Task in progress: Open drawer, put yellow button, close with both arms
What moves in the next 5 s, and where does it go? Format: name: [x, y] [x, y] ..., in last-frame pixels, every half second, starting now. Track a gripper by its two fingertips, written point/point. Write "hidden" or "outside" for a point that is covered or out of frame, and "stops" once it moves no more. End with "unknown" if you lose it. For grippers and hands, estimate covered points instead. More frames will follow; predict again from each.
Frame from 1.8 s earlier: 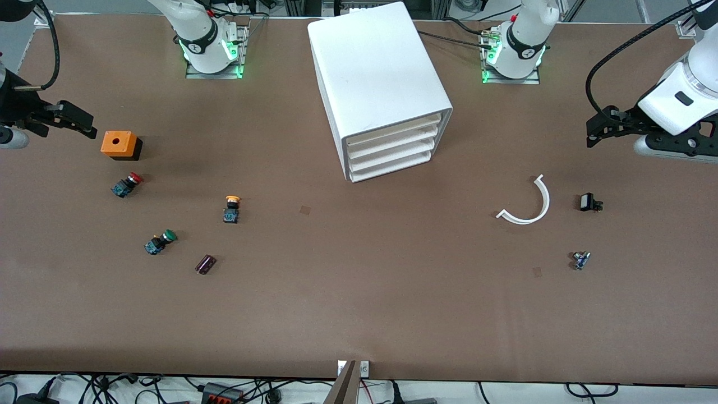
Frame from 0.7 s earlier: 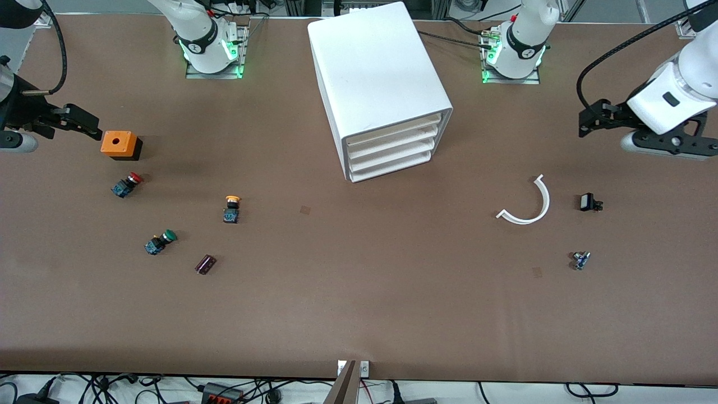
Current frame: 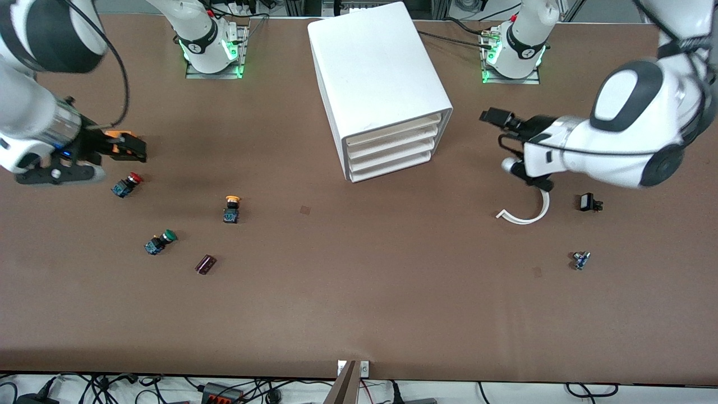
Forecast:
yellow push button: [231, 210] [231, 210] [231, 210] [231, 210] [231, 210] [230, 210] [222, 216] [214, 222] hidden [342, 184] [388, 156]
white cabinet drawer: [394, 127] [394, 127] [394, 127] [394, 127] [397, 138] [402, 149] stops
robot's left gripper: [483, 116]/[508, 132] [432, 144]/[442, 162] [407, 129]/[411, 144] [402, 126]/[403, 130] [406, 140]/[407, 143] [418, 171]/[419, 174] [429, 170]/[433, 186] [452, 168]/[476, 179] [513, 177]/[550, 184] [565, 177]/[610, 181] [568, 180]/[614, 183]
robot's right gripper: [101, 161]/[142, 159] [159, 199]/[195, 194] [198, 210]/[229, 205] [207, 211]/[237, 207] [209, 210]/[238, 206] [213, 209]/[236, 206] [218, 213]/[230, 211] [208, 225]/[223, 223] [259, 217]/[275, 212] [331, 181]/[348, 175] [378, 156]/[393, 150]

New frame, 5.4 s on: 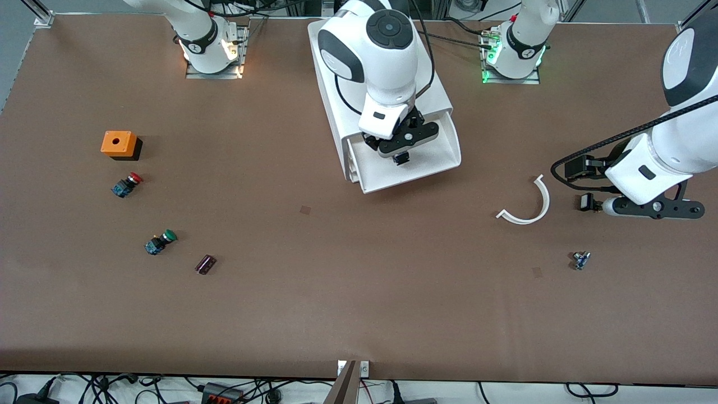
yellow push button: [398, 151] [400, 151] [399, 153] [398, 153] [398, 153] [398, 153] [398, 153] [394, 144] [392, 136] hidden hidden
white cabinet drawer: [404, 151] [404, 151] [404, 151] [404, 151] [404, 151] [404, 151] [404, 151] [401, 145] [397, 137] [395, 128] [394, 127]
robot's left gripper: [569, 178]/[616, 180] [569, 177]/[615, 179] [571, 177]/[617, 179] [562, 181]/[607, 182] [494, 202]/[531, 197] [431, 193]/[465, 186] [410, 190]/[443, 183] [399, 178]/[431, 171] [392, 165]/[423, 156] [384, 149]/[416, 140] [384, 146]/[415, 138]
robot's right gripper: [386, 152]/[401, 146] [389, 150]/[403, 145] [386, 153]/[405, 147] [378, 156]/[414, 146] [297, 196]/[337, 194] [181, 227]/[223, 229] [123, 227]/[163, 230] [64, 203]/[107, 207] [26, 179]/[73, 181] [40, 156]/[84, 158] [48, 143]/[92, 145]

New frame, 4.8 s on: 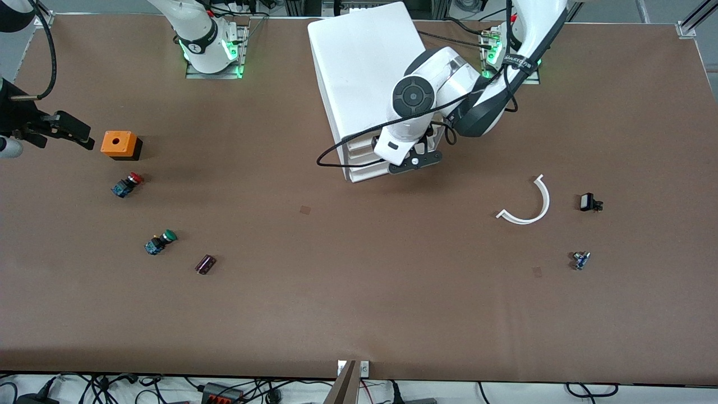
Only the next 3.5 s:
robot's left gripper: [384, 147]/[415, 139] [386, 150]/[418, 140] [465, 180]/[502, 173] [556, 181]/[599, 185] [607, 148]/[657, 154] [601, 147]/[645, 158] stops

